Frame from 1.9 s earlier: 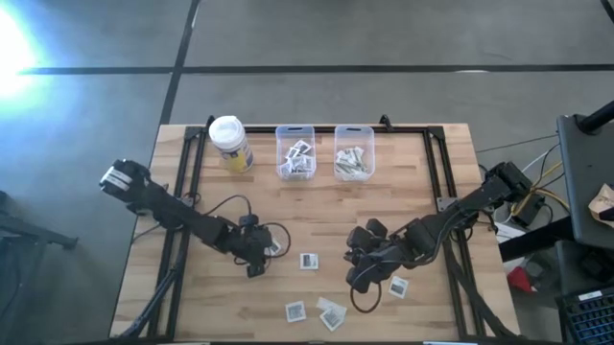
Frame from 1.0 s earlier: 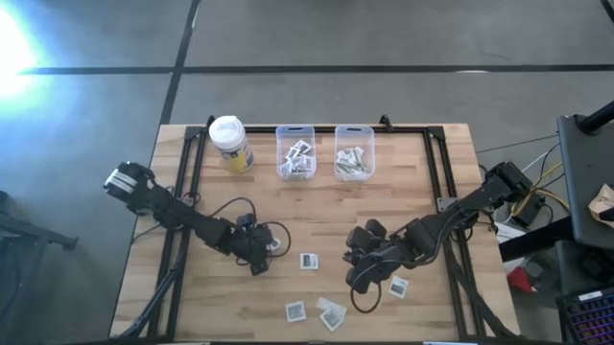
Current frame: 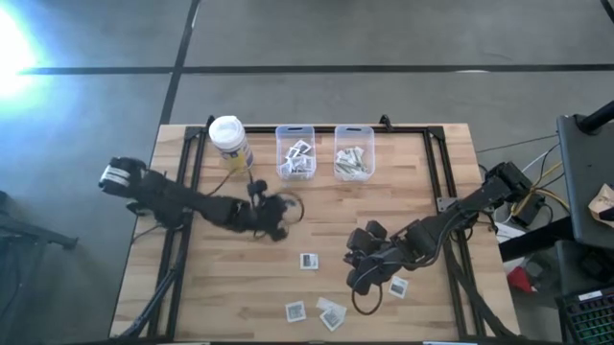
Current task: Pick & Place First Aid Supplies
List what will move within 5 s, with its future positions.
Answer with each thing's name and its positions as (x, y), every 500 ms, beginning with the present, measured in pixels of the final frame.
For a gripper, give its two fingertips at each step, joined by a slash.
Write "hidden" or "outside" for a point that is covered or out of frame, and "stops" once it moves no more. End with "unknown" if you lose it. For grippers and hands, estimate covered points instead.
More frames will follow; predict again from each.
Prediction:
white first aid packet: (285, 204) hidden hidden (298, 164) stops
robot's left gripper: (285, 204)/(286, 207) (292, 160)/(294, 163) (292, 152)/(294, 154) (290, 149)/(297, 157) (294, 157)/(300, 167) (292, 187)/(295, 200) (288, 225)/(288, 239) (279, 245)/(278, 260) (273, 252)/(272, 266) stops
robot's right gripper: (345, 260)/(346, 257) (347, 265)/(349, 262) (351, 269)/(353, 267) (357, 275)/(358, 273) (369, 291)/(370, 288) (380, 298)/(382, 297) (385, 308)/(389, 305) (387, 307)/(389, 301) (393, 304)/(393, 296) (394, 301)/(392, 286) (396, 296)/(393, 282)

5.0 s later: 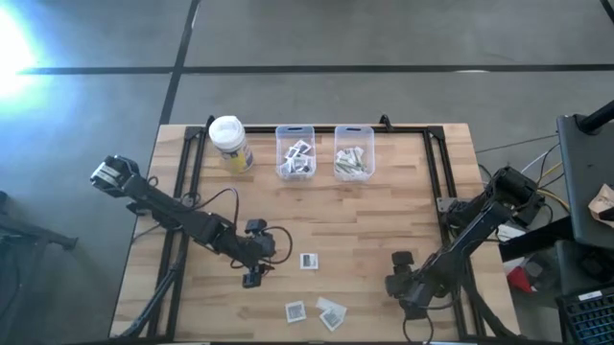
robot's left gripper: (276, 253)/(275, 268) (276, 254)/(275, 268) (276, 254)/(275, 268) (274, 248)/(273, 263) (265, 243)/(266, 257) (262, 248)/(262, 262) (262, 249)/(261, 263) (264, 249)/(264, 263) (265, 249)/(264, 263) (267, 251)/(267, 265) (278, 255)/(277, 269)
robot's right gripper: (396, 296)/(393, 282) (394, 295)/(392, 282) (394, 289)/(394, 283) (387, 288)/(387, 286) (359, 272)/(359, 270) (323, 223)/(323, 221) (300, 160)/(301, 159) (288, 149)/(289, 148) (292, 151)/(295, 149) (295, 152)/(302, 145) (320, 161)/(325, 153)

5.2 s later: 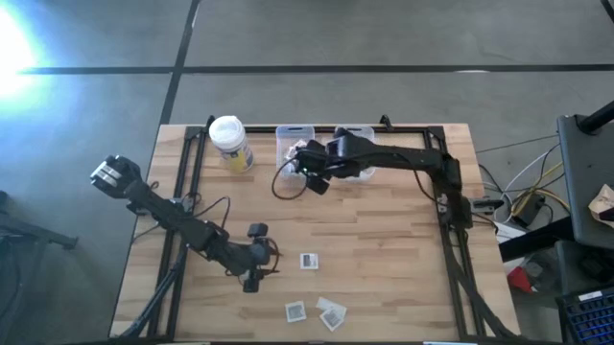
white first aid packet: (309, 261) (309, 261) (309, 261) (309, 261) (309, 261) (309, 260) (310, 257) (308, 251) (307, 230) (304, 192) (299, 157)
robot's left gripper: (280, 255)/(279, 270) (291, 258)/(289, 273) (300, 254)/(298, 269) (306, 259)/(303, 273) (307, 258)/(305, 272) (305, 253)/(303, 266) (303, 251)/(302, 260) (303, 252)/(302, 257) (302, 230)/(302, 232) (298, 196)/(298, 196) (287, 154)/(287, 154)
robot's right gripper: (324, 162)/(329, 155) (343, 170)/(349, 163) (362, 194)/(368, 187) (373, 203)/(378, 197) (378, 211)/(384, 205) (375, 212)/(380, 207) (374, 213)/(378, 209) (373, 214)/(377, 210) (374, 217)/(377, 214) (372, 228)/(376, 224) (369, 237)/(371, 234)

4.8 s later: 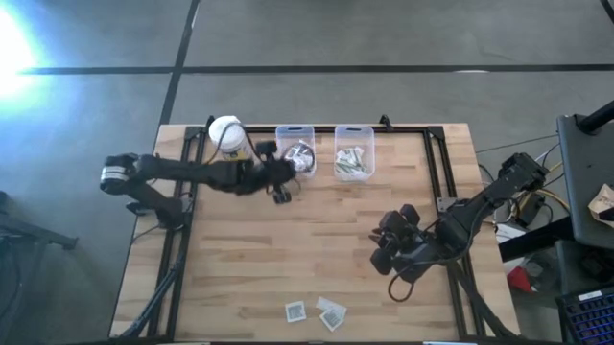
white first aid packet: (300, 162) (297, 149) (299, 160) stops
white first aid packet: (296, 311) (296, 311) (296, 311) (296, 311) (296, 311) (296, 311) (296, 311) (296, 311) (296, 310) (296, 306) (293, 282)
robot's left gripper: (291, 168)/(291, 168) (287, 149)/(287, 150) (290, 157)/(291, 158) (284, 156)/(287, 166) (290, 188)/(289, 201) (284, 252)/(280, 266) (295, 293)/(289, 307) (303, 309)/(297, 323) (301, 317)/(298, 323) (296, 307)/(296, 307) (294, 282)/(294, 282)
robot's right gripper: (371, 235)/(373, 231) (364, 241)/(366, 237) (350, 255)/(352, 252) (341, 272)/(343, 267) (341, 275)/(342, 271) stops

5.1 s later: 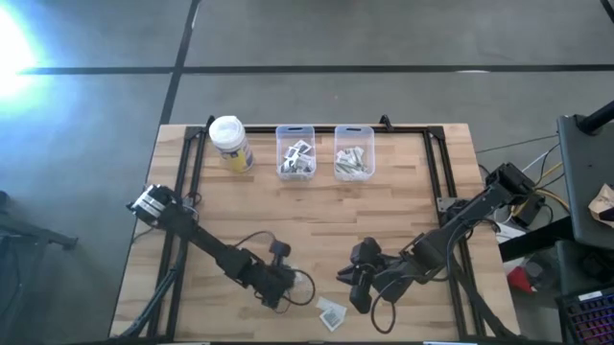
white first aid packet: (293, 276) (282, 255) (282, 255) (283, 255) (283, 255) (283, 255) (283, 255) (283, 254) (283, 252) (283, 249) (283, 246)
robot's left gripper: (293, 276)/(293, 276) (285, 255)/(285, 255) (281, 253)/(281, 253) (279, 250)/(278, 255) (277, 261)/(274, 274) (279, 261)/(276, 274) (281, 259)/(278, 271) (280, 256)/(277, 268) (280, 251)/(278, 261) (277, 252)/(276, 255) (278, 253)/(278, 253)

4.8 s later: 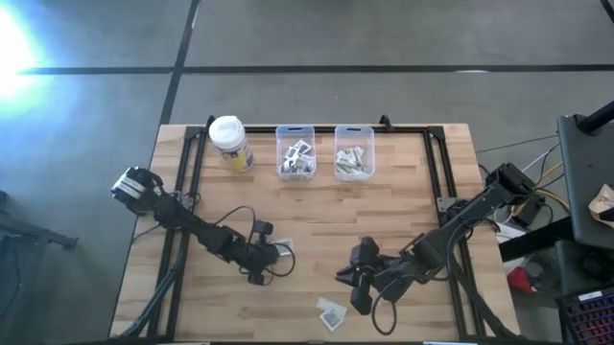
white first aid packet: (283, 247) (283, 244) (283, 244) (283, 244) (283, 244) (283, 244) (285, 244) (286, 243) (288, 222) (289, 195) (290, 174)
robot's left gripper: (276, 252)/(276, 253) (278, 253)/(278, 253) (278, 253)/(278, 253) (281, 245)/(280, 255) (276, 234)/(274, 249) (277, 235)/(272, 248) (282, 236)/(277, 249) (280, 238)/(277, 246) (282, 240)/(281, 242) (286, 222)/(286, 222) (287, 166)/(287, 166)
robot's right gripper: (336, 278)/(337, 274) (335, 277)/(336, 274) (330, 278)/(331, 275) (332, 273)/(333, 270) (342, 242)/(344, 239) (344, 240)/(346, 237) (343, 240)/(345, 237) (343, 240)/(345, 237) (343, 240)/(345, 237) (344, 244)/(345, 241) (344, 254)/(346, 251)

